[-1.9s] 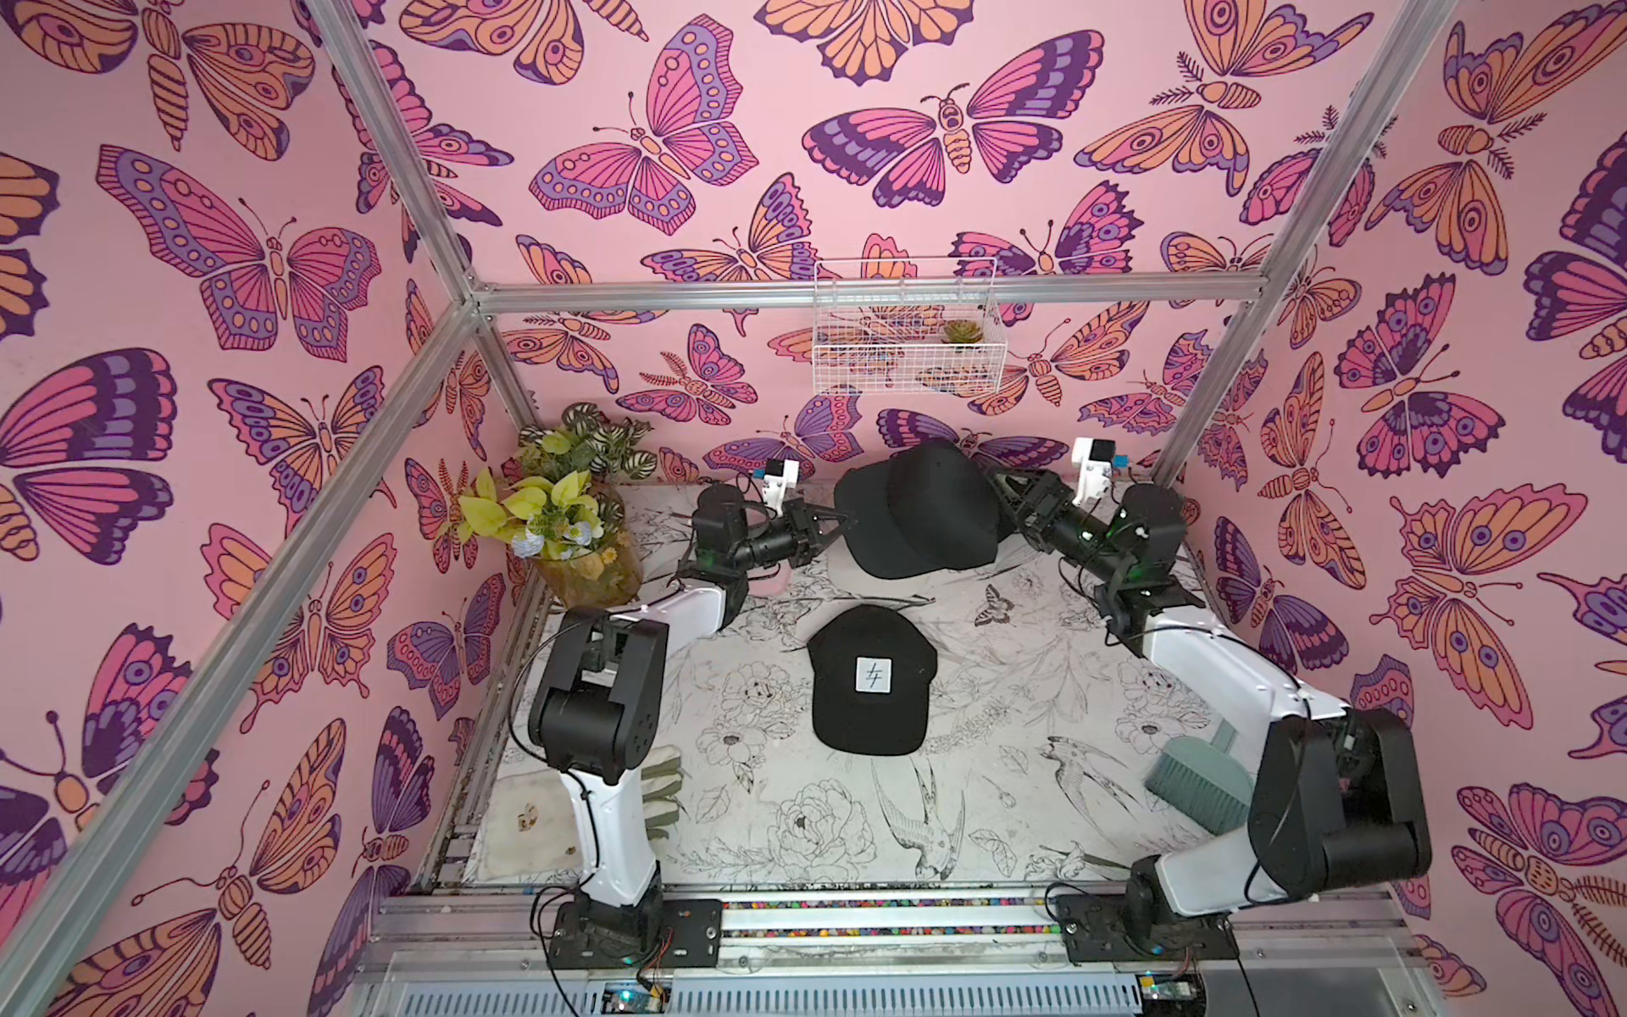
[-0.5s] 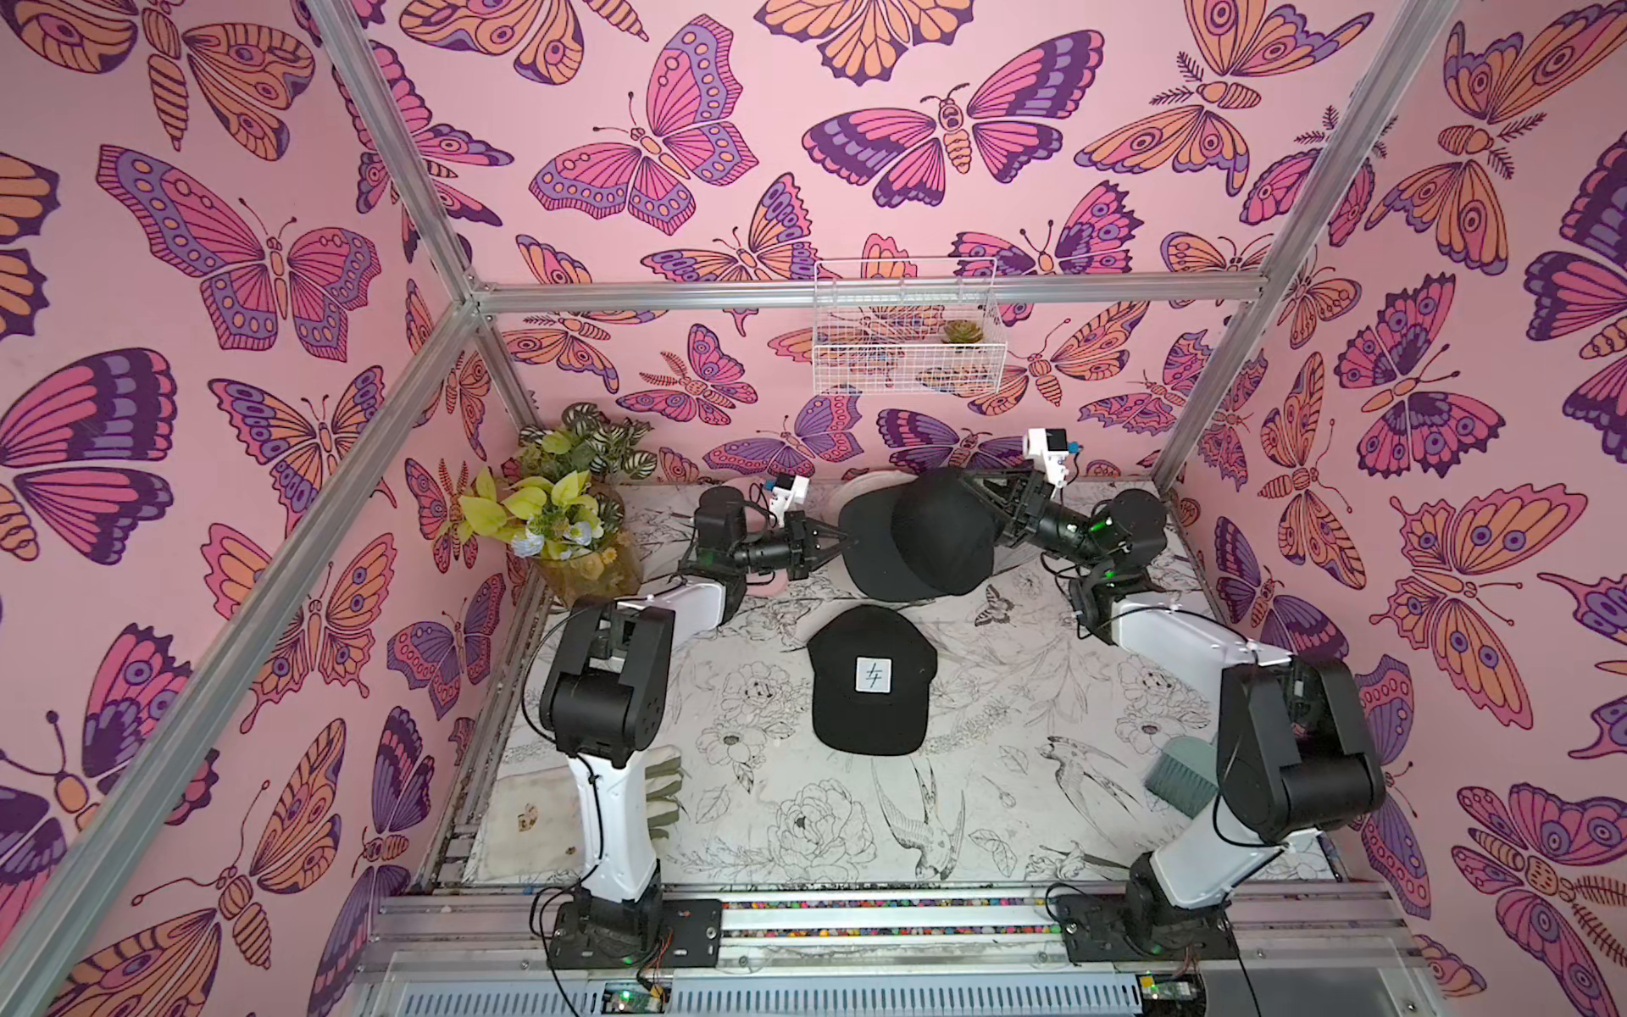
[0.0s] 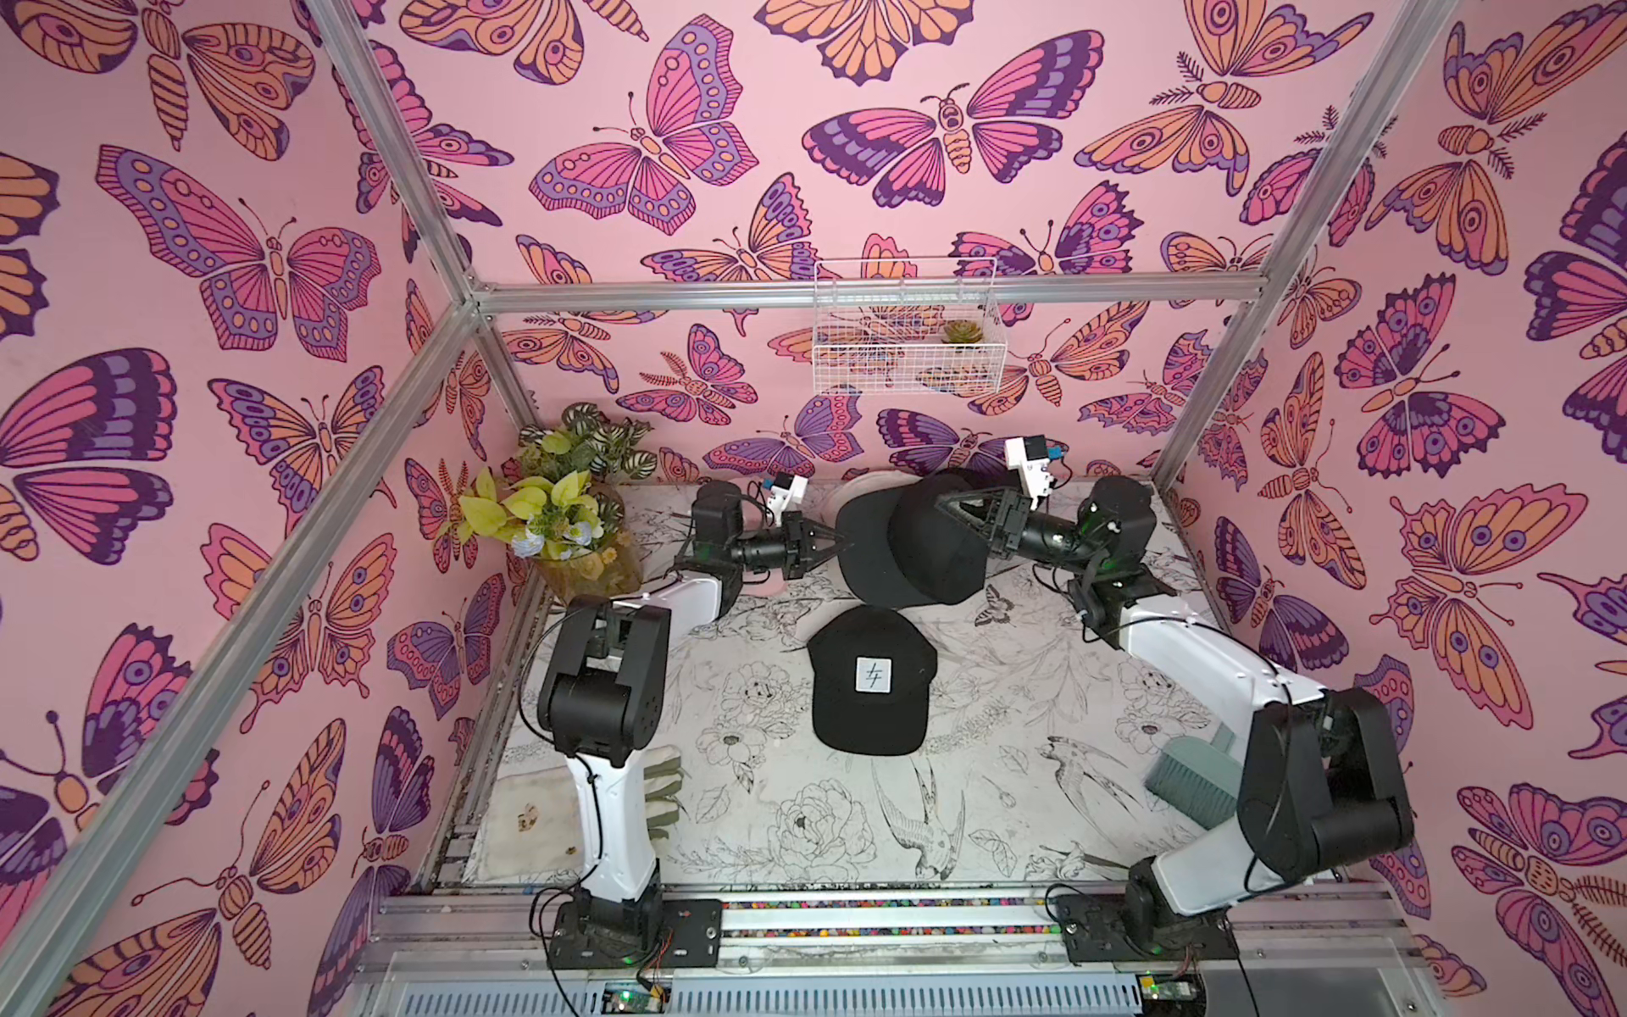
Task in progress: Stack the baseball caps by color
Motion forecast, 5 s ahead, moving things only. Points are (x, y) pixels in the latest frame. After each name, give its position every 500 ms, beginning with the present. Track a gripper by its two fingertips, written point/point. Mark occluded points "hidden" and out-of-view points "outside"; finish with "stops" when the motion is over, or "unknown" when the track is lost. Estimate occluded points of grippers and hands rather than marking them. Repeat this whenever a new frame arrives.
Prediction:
plain black baseball cap: (913, 539) (910, 542) (910, 547) (968, 575) (960, 610) (919, 644) (894, 665) (881, 680) (867, 697) (880, 696) (886, 684)
robot's left gripper: (853, 541)/(853, 540) (853, 545)/(853, 544) (845, 553)/(850, 547) (789, 546)/(827, 538) (802, 538)/(847, 563) (864, 581)/(886, 644) (879, 635)/(883, 690) (879, 666)/(879, 668) (855, 651)/(855, 653) (862, 638)/(862, 641) (861, 631)/(862, 632)
robot's right gripper: (939, 500)/(941, 513) (936, 515)/(937, 517) (938, 526)/(939, 526) (970, 541)/(973, 538) (948, 639)/(948, 634) (935, 688)/(933, 682) (930, 698)/(927, 692) (928, 712)/(922, 699) (957, 709)/(949, 684) (960, 699)/(960, 698) (949, 678)/(949, 677)

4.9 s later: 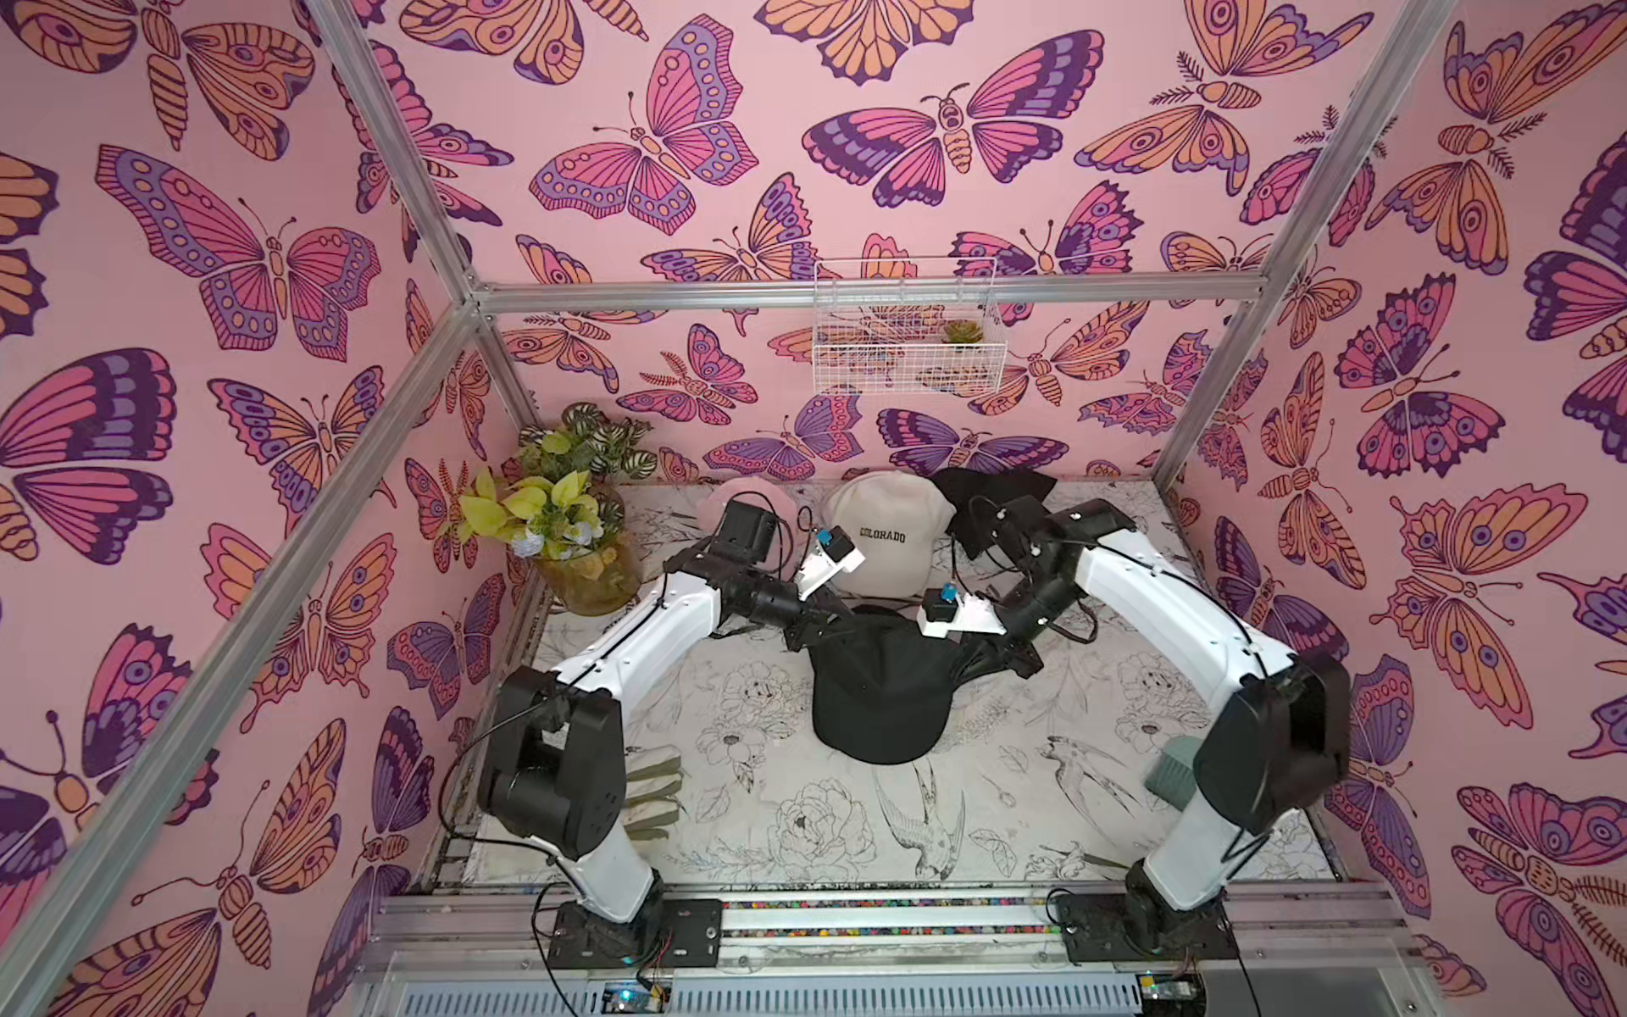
plain black baseball cap: (887, 686) (881, 674) (875, 661) (875, 652) (875, 658) (877, 656) (877, 659) stops
robot's left gripper: (862, 628)/(863, 630) (851, 624)/(852, 625) (857, 601)/(858, 602) (864, 582)/(865, 582) (858, 601)/(860, 602) (828, 580)/(861, 589) (799, 601)/(848, 603) (822, 628)/(865, 631) (834, 642)/(874, 644) (820, 643)/(862, 645) (820, 661)/(860, 664)
robot's right gripper: (953, 682)/(952, 681) (936, 663)/(936, 662) (939, 654)/(938, 653) (938, 643)/(938, 642) (929, 645)/(930, 643) (925, 626)/(951, 611) (954, 600)/(1000, 604) (910, 608)/(953, 616) (913, 638)/(957, 645) (970, 667)/(1004, 672) (959, 711)/(960, 711)

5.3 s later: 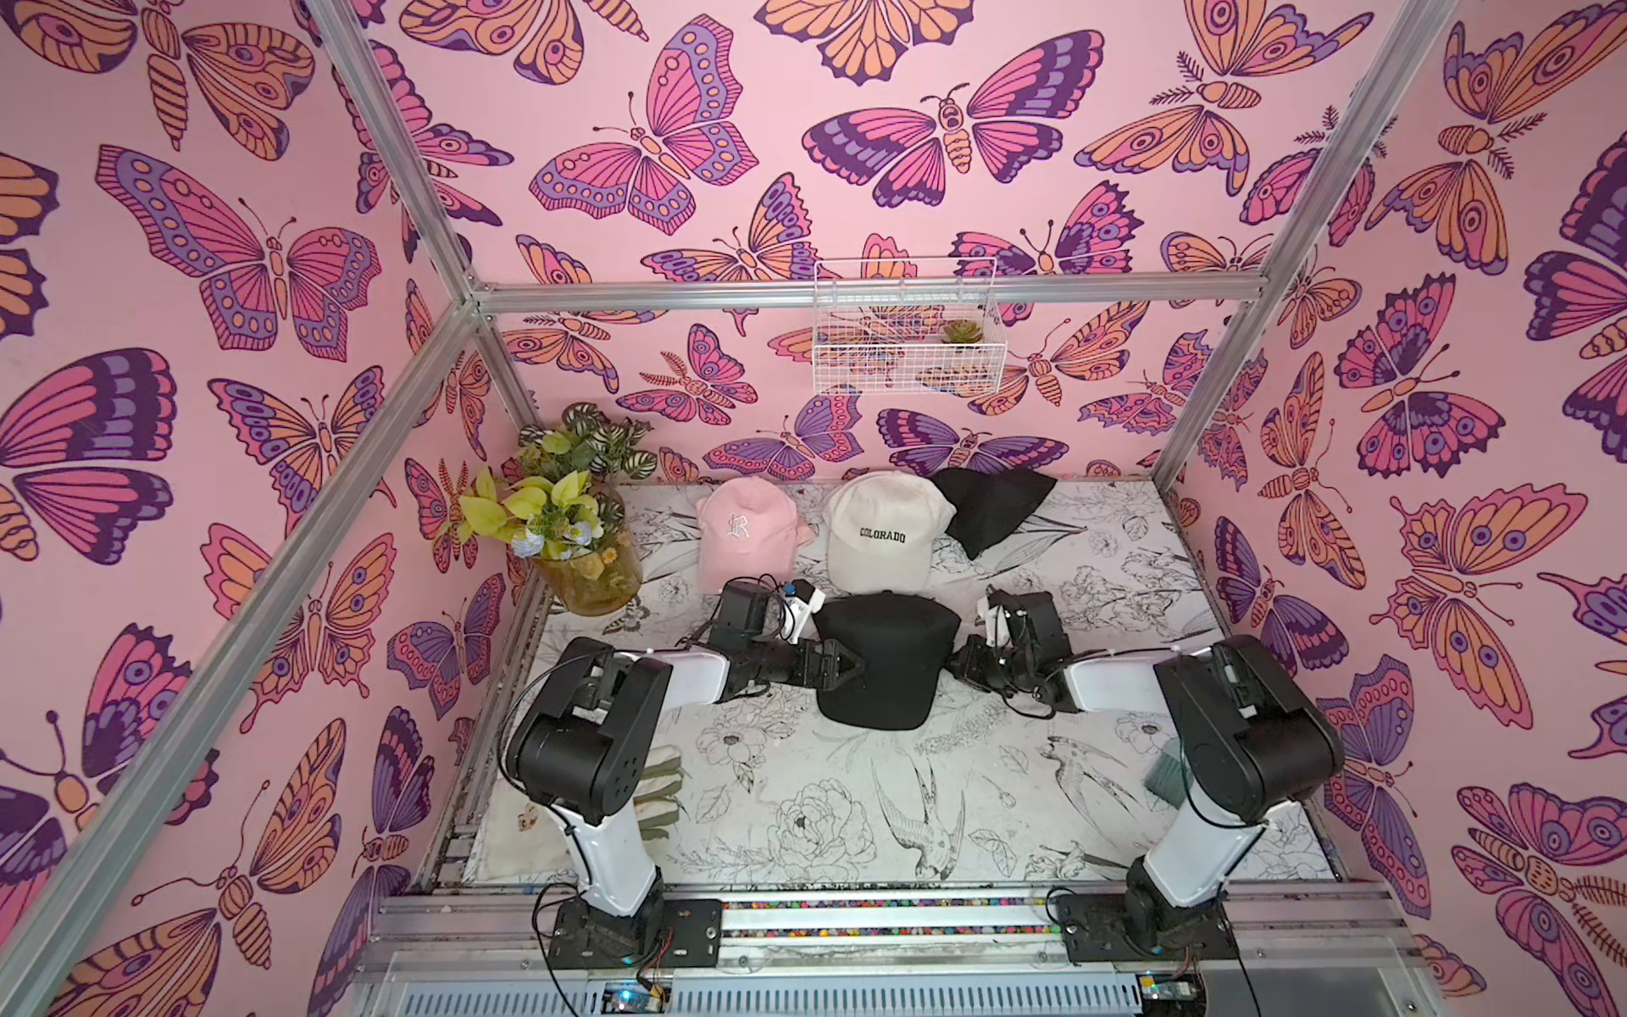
robot's left gripper: (827, 663)/(864, 667) (822, 664)/(860, 666) (822, 665)/(860, 666) (823, 666)/(860, 666) (824, 665)/(861, 664) (825, 670)/(861, 667) (834, 677)/(870, 670) (835, 676)/(873, 667) (807, 655)/(855, 654) (759, 634)/(814, 624) (752, 639)/(804, 625)
robot's right gripper: (946, 663)/(947, 663) (961, 610)/(982, 627) (930, 602)/(946, 622) (918, 599)/(936, 612) (934, 642)/(961, 659) (960, 652)/(997, 679) (917, 678)/(948, 701) (913, 662)/(947, 682) (984, 590)/(1024, 614) (1004, 518)/(1023, 549) (987, 491)/(998, 521)

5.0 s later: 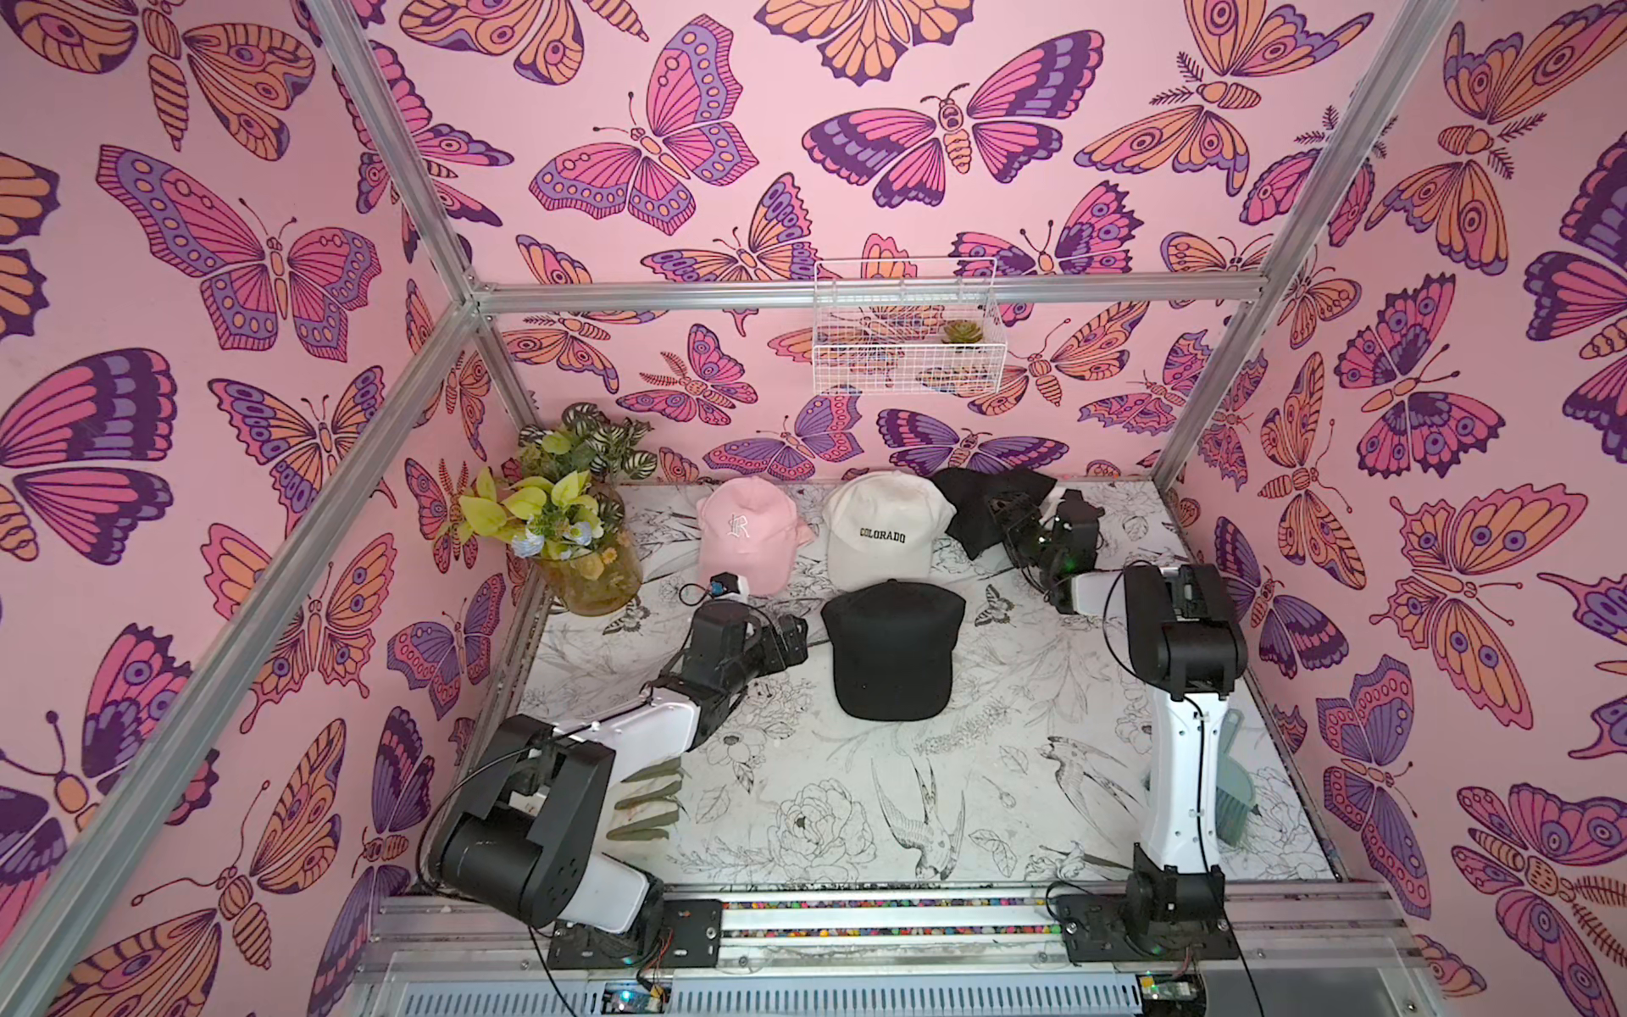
plain black baseball cap: (991, 506) (1002, 495) (1038, 480) (1004, 516) (953, 539) (935, 553) (926, 561) (918, 570) (914, 579) (919, 593) (925, 665)
robot's left gripper: (752, 638)/(804, 623) (753, 628)/(803, 611) (767, 624)/(814, 609) (805, 577)/(846, 592) (844, 577)/(873, 579) (873, 571)/(880, 567) (868, 565)/(869, 565) (859, 575)/(860, 575) (858, 583)/(859, 583) (838, 582)/(852, 580) (803, 563)/(832, 575)
robot's right gripper: (988, 493)/(999, 524) (1006, 478)/(1008, 484) (1043, 433)/(1044, 434) (1010, 486)/(1011, 486) (976, 540)/(976, 538) (957, 554)/(957, 552) (948, 559)/(953, 544) (958, 575)/(958, 565) (962, 584)/(962, 581) (951, 606)/(950, 600) (925, 674)/(923, 667)

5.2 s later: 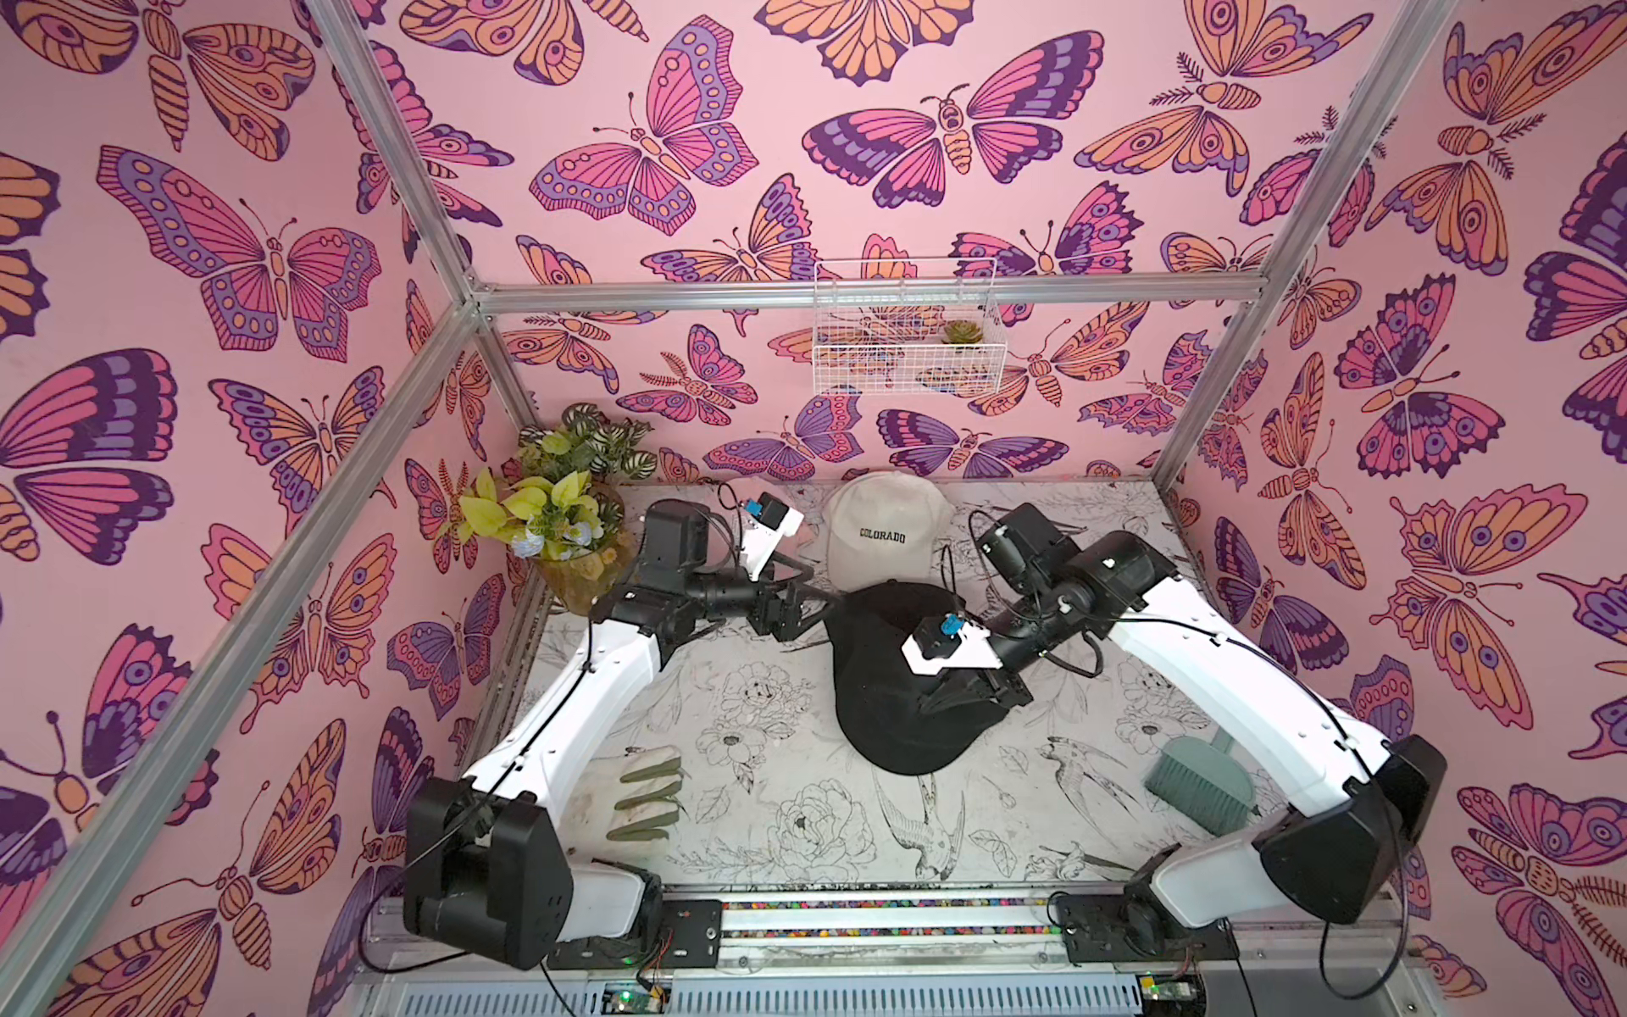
plain black baseball cap: (925, 697) (918, 717) (905, 713) (893, 708) (907, 680) (897, 654) (896, 656) (888, 657) stops
robot's left gripper: (814, 574)/(842, 603) (877, 651)/(880, 713) (881, 698)/(879, 719) (875, 686)/(874, 688) (876, 639)/(876, 641) (870, 598)/(872, 599) (866, 600)/(867, 600) (806, 576)/(839, 586) (663, 587)/(727, 586) (630, 626)/(691, 621) (641, 637)/(702, 635)
robot's right gripper: (922, 708)/(919, 701) (930, 743)/(925, 736) (931, 740)/(926, 733) (945, 729)/(935, 713) (963, 666)/(962, 665) (943, 612)/(942, 610) (936, 616)/(935, 613) (946, 574)/(968, 558) (1055, 579)/(1117, 584) (1094, 600)/(1157, 618) (1063, 620)/(1124, 628)

